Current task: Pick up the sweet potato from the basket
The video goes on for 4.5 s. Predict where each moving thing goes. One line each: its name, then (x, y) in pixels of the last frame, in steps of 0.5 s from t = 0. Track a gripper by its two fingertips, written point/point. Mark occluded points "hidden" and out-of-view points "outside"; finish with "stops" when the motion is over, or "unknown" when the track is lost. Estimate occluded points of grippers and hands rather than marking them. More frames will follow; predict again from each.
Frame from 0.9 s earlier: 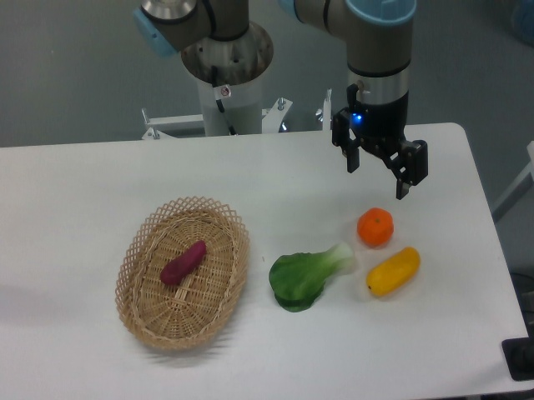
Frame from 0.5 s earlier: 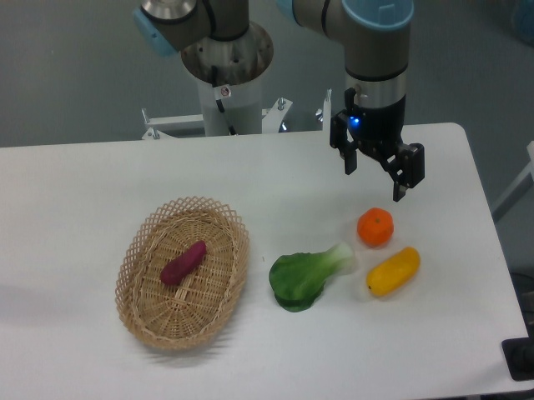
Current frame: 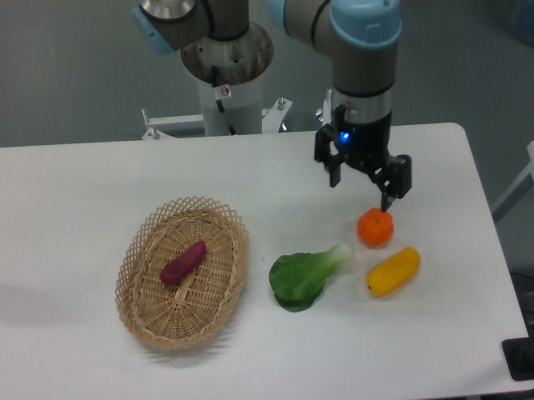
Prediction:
purple sweet potato: (183, 262) (183, 262) (183, 262) (183, 262) (183, 262) (183, 262) (186, 265) (190, 267) (222, 272) (303, 268)
gripper: (386, 205)/(339, 183) (332, 237)/(283, 218) (257, 259)/(213, 241) (218, 275)/(180, 253) (201, 276)/(168, 250) (196, 281)/(165, 255) (187, 275)/(181, 269) (185, 274)/(182, 271) (216, 282)/(212, 279) (316, 270)/(311, 267)

